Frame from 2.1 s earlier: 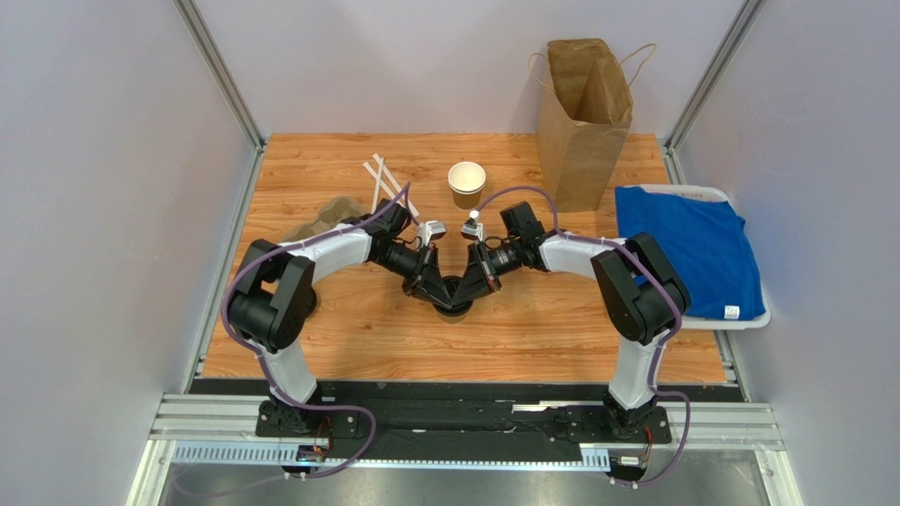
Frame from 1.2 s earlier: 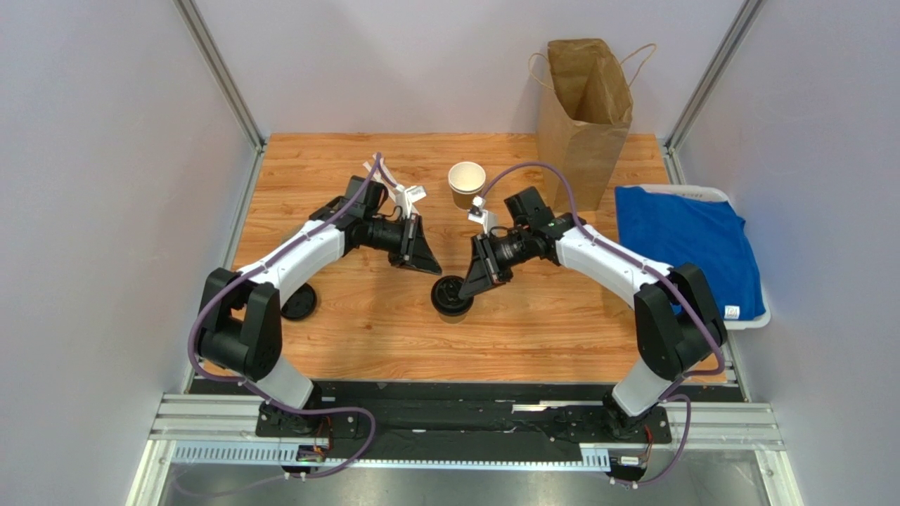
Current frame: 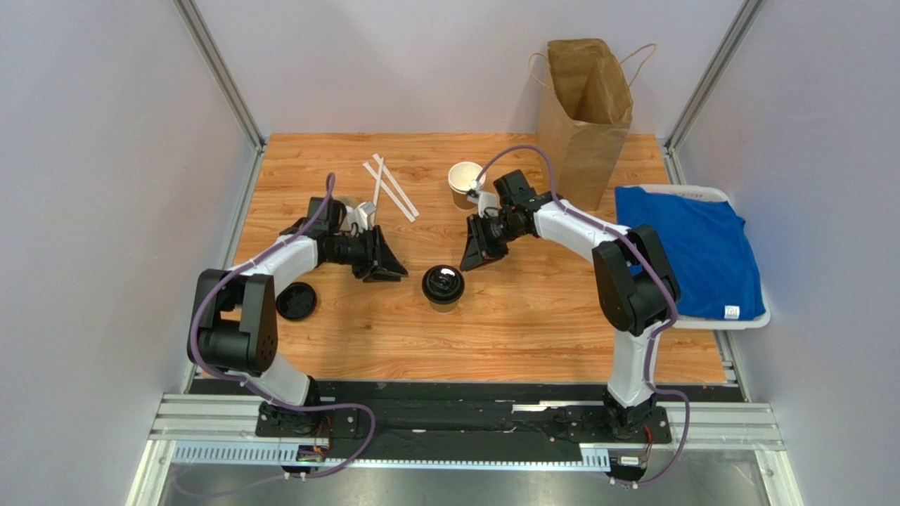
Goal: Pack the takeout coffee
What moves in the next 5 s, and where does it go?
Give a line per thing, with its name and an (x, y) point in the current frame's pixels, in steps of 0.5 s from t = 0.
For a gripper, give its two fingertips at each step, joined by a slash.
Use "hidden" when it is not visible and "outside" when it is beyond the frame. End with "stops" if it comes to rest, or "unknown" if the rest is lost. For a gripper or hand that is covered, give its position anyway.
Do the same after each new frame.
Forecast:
robot's left gripper: (400, 278)/(406, 273) (409, 283)/(411, 282) (419, 283)/(424, 279) (416, 285)/(422, 282) (418, 288)/(423, 286) (420, 286)/(424, 284) (424, 284)/(425, 284) (425, 285)/(425, 284) (425, 283)/(425, 282) (421, 280)/(425, 278) (421, 275)/(425, 273)
robot's right gripper: (461, 268)/(465, 268) (481, 271)/(485, 271) (467, 272)/(473, 274) (462, 277)/(468, 278) (460, 280)/(465, 281) (460, 279)/(463, 280) (459, 280)/(462, 280) (459, 280)/(461, 281) (458, 279)/(462, 281) (457, 277)/(462, 278) (457, 264)/(462, 264)

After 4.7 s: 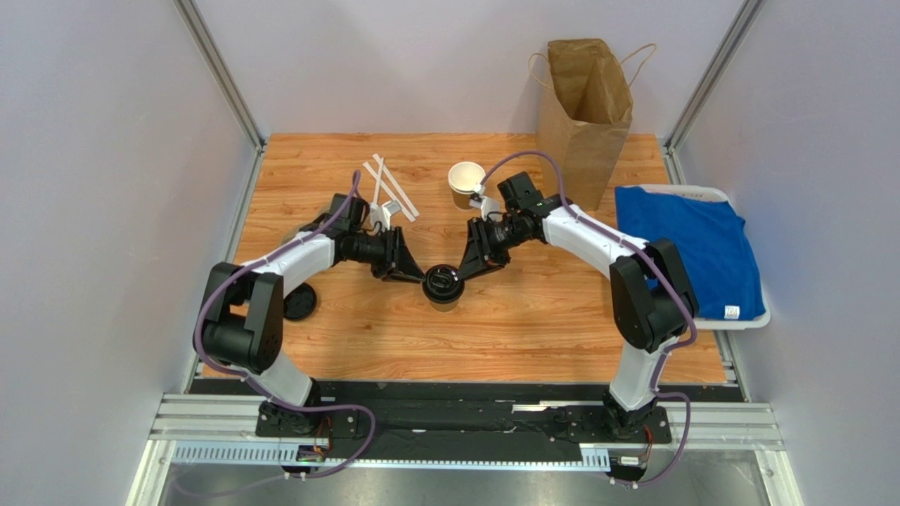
coffee cup with black lid: (443, 287) (443, 287) (443, 287) (443, 287) (445, 287) (453, 285) (455, 283) (443, 266) (437, 242) stops
robot's left gripper: (420, 280)/(425, 278) (424, 271)/(427, 270) (441, 284)/(441, 284) (432, 276)/(436, 275) (408, 292)/(415, 289) (430, 274)/(435, 271) (413, 252)/(421, 247) (380, 244)/(390, 238) (378, 259)/(387, 253) (411, 273)/(418, 269) (380, 254)/(388, 248)
robot's right gripper: (458, 276)/(464, 276) (456, 264)/(460, 264) (447, 285)/(449, 286) (445, 278)/(450, 280) (466, 293)/(481, 285) (473, 315)/(488, 307) (463, 314)/(479, 306) (441, 291)/(459, 287) (438, 267)/(456, 267) (457, 246)/(474, 246) (442, 254)/(459, 250)

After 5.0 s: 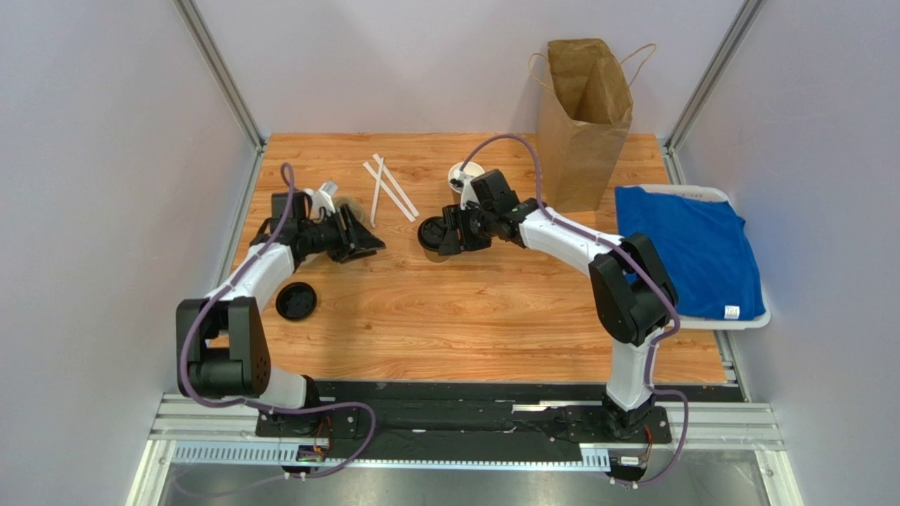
robot's left gripper: (375, 251)/(383, 245) (347, 236)/(363, 229) (297, 194)/(327, 198) (331, 223)/(340, 232) (332, 230)/(337, 236) (336, 231)/(338, 234) (337, 231)/(339, 235) (337, 233)/(337, 233) (333, 225)/(335, 228) (335, 230)/(338, 237) (337, 233)/(337, 233)
robot's right gripper: (440, 252)/(457, 249) (429, 242)/(445, 240) (436, 225)/(463, 215) (457, 252)/(483, 237) (459, 255)/(485, 240) stops

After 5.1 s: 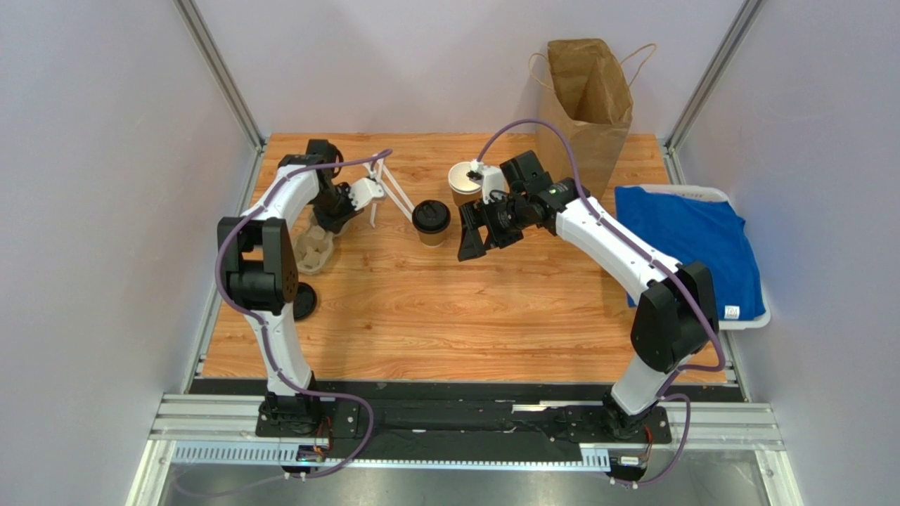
cardboard cup carrier: (323, 233) (317, 227) (312, 223) (308, 227) (309, 224) (307, 207) (307, 253) (318, 289) (322, 296) (332, 277) (370, 215)
robot's left gripper: (337, 232)/(337, 232) (334, 221)/(334, 221) (326, 213)/(326, 213) (325, 225)/(325, 225) (319, 208)/(319, 208) (317, 202)/(317, 202) (318, 280)/(318, 280) (326, 315)/(326, 315) (328, 318)/(328, 318) (330, 294)/(314, 319) (242, 198)/(285, 241)
robot's right gripper: (461, 257)/(485, 247) (458, 254)/(483, 245) (454, 251)/(479, 243) (454, 251)/(478, 243) (454, 251)/(478, 243) (457, 221)/(480, 211) (421, 192)/(439, 173) (353, 270)/(362, 240) (354, 280)/(360, 257) (360, 272)/(360, 272) (408, 208)/(408, 208)

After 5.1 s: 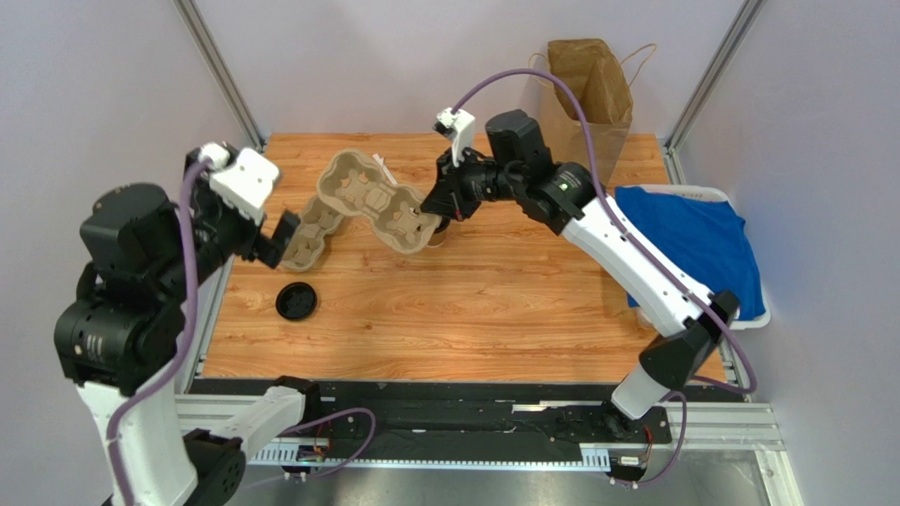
cardboard cup carrier: (378, 201) (430, 198) (432, 199) (432, 201) (432, 204) (430, 207) (430, 210) (428, 213) (422, 209) (409, 209) (394, 211)
brown paper bag: (582, 125) (582, 125) (582, 125) (582, 125) (582, 125) (582, 125) (582, 126) (581, 131) (560, 173) (520, 232) (503, 249)
robot's left gripper: (247, 177)/(297, 212) (312, 149)/(327, 146) (366, 161)/(372, 162) (374, 164)/(379, 164) (385, 170)/(388, 170) (385, 174)/(385, 174) (384, 177)/(384, 177) (384, 183)/(384, 183) (378, 178)/(378, 178) (357, 170)/(357, 170) (353, 189)/(353, 189)
robot's right gripper: (424, 205)/(424, 205) (475, 214)/(475, 214) (475, 214)/(475, 214) (476, 218)/(476, 218) (476, 221)/(476, 221) (490, 208)/(518, 189) (580, 140)/(618, 112) (592, 135)/(597, 127) (570, 137)/(570, 137) (530, 244)/(530, 244) (503, 256)/(514, 208)

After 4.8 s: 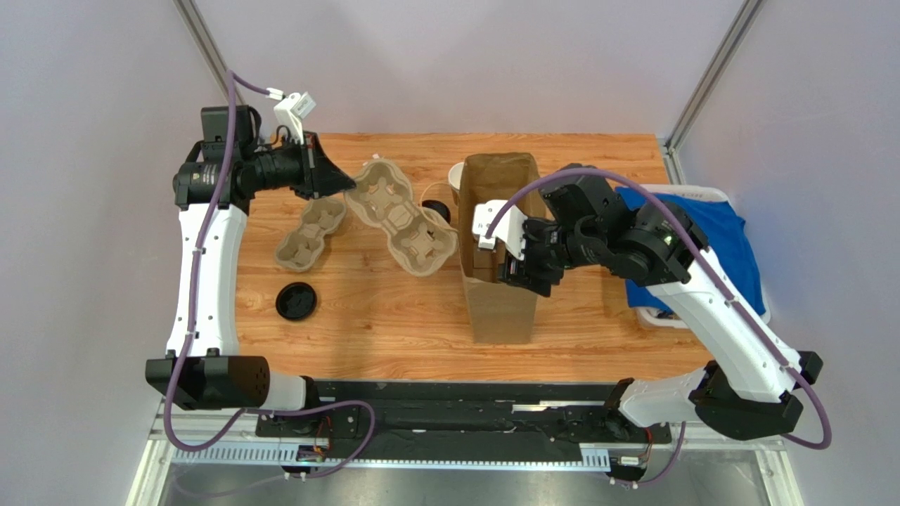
cardboard cup carrier: (401, 216) (386, 203) (385, 202) (374, 174) (421, 170) (460, 197) (486, 225) (502, 257) (500, 273) (496, 283) (491, 289)
brown paper bag: (502, 249) (505, 250) (505, 250) (508, 250) (510, 253) (504, 255) (497, 265) (500, 275) (513, 281) (504, 284) (489, 293)
robot's left gripper: (354, 183)/(354, 183) (338, 172)/(338, 172) (337, 167)/(337, 167) (322, 136)/(322, 136) (373, 127)/(373, 127) (446, 184)/(446, 184) (468, 199)/(468, 199) (494, 236)/(494, 236) (508, 237)/(508, 237) (496, 246)/(496, 246) (484, 246)/(484, 246)
robot's right gripper: (510, 281)/(514, 251) (534, 190)/(559, 146) (517, 164)/(531, 129) (516, 161)/(516, 161) (518, 165)/(518, 165) (515, 172)/(515, 172) (520, 176)/(520, 176) (522, 193)/(522, 193) (518, 198)/(518, 198) (522, 204)/(522, 204) (527, 208)/(527, 208)

